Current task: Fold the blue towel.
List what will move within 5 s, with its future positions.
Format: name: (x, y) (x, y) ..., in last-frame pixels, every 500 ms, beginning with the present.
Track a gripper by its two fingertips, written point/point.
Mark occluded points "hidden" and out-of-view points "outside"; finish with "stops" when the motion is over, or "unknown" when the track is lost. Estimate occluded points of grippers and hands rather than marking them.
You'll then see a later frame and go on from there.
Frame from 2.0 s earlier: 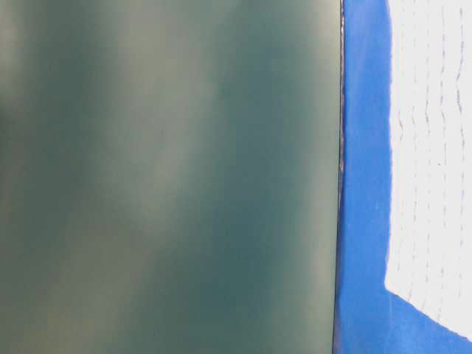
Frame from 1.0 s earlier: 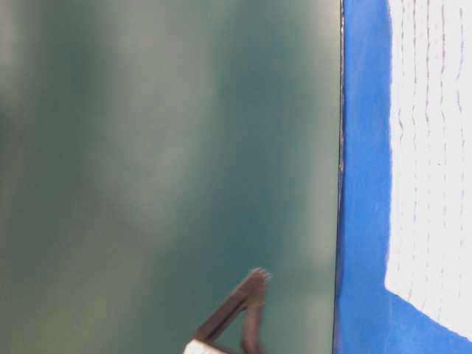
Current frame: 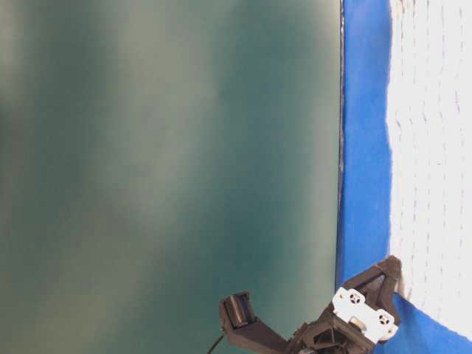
white towel with blue stripes: (435, 156) (433, 156) (427, 155) (432, 156) (446, 157) (454, 161) (462, 165) stops
left gripper: (399, 261)/(392, 257) (396, 273)/(391, 269) (381, 274)/(377, 271) (384, 277)/(380, 273) (406, 289)/(401, 285) (436, 312)/(431, 308) (466, 335)/(461, 330) (455, 330)/(437, 321) (445, 320)/(415, 308) (462, 319)/(431, 309) (466, 317)/(448, 310)

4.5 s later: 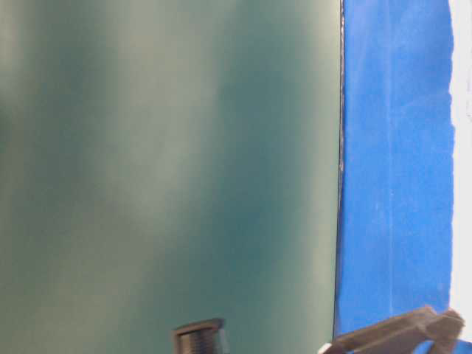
white towel with blue stripes: (463, 166) (463, 166) (463, 166) (455, 184) (435, 179) (416, 173) (400, 144) (394, 104) (396, 64) (400, 12) (421, 70)
left gripper: (462, 319)/(431, 309) (466, 317)/(448, 310) (470, 315)/(465, 310) (442, 319)/(437, 314) (397, 309)/(391, 304) (353, 297)/(345, 293) (363, 189)/(353, 184) (365, 73)/(354, 67) (358, 28)/(347, 23) (366, 3)/(355, 3) (471, 53)/(469, 48)
right gripper: outside outside outside outside outside outside outside (237, 130)/(241, 126) (234, 115)/(238, 111) (242, 67)/(246, 63) (285, 124)/(290, 120)

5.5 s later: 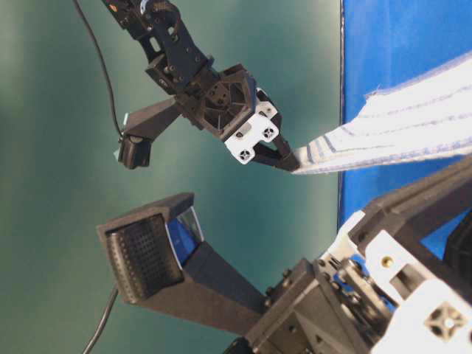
white towel with blue stripes: (431, 129) (435, 140) (439, 149) (439, 149) (439, 149) (439, 149) (439, 149) (439, 150) (439, 150) (429, 155) (419, 155)
left gripper: (471, 156)/(471, 150) (471, 161)/(471, 149) (376, 246)/(348, 217) (287, 265)/(265, 253) (225, 271)/(210, 272) (288, 223)/(279, 221) (363, 209)/(355, 203) (379, 207)/(373, 201) (379, 207)/(374, 203) (351, 201)/(348, 198) (330, 199)/(326, 196)
right gripper: (294, 170)/(299, 166) (300, 177)/(304, 171) (254, 145)/(259, 139) (227, 88)/(233, 82) (217, 46)/(224, 41) (285, 78)/(290, 73) (353, 109)/(358, 104) (374, 122)/(378, 116) (375, 124)/(380, 118) (363, 120)/(368, 116) (331, 120)/(336, 116)

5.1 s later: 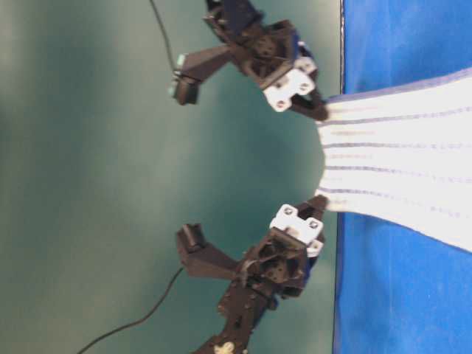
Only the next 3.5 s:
white towel with blue stripes: (417, 155) (415, 151) (413, 148) (441, 148) (449, 152) stops
left gripper: (326, 199)/(322, 195) (347, 213)/(342, 208) (369, 227)/(362, 220) (443, 247)/(435, 240) (469, 257)/(467, 250) (471, 272)/(463, 255) (359, 304)/(339, 281) outside
right gripper: (323, 120)/(327, 116) (338, 104)/(343, 98) (352, 87)/(358, 81) (411, 81)/(418, 74) (459, 85)/(464, 77) (471, 81)/(471, 72) (340, 86)/(354, 77) outside

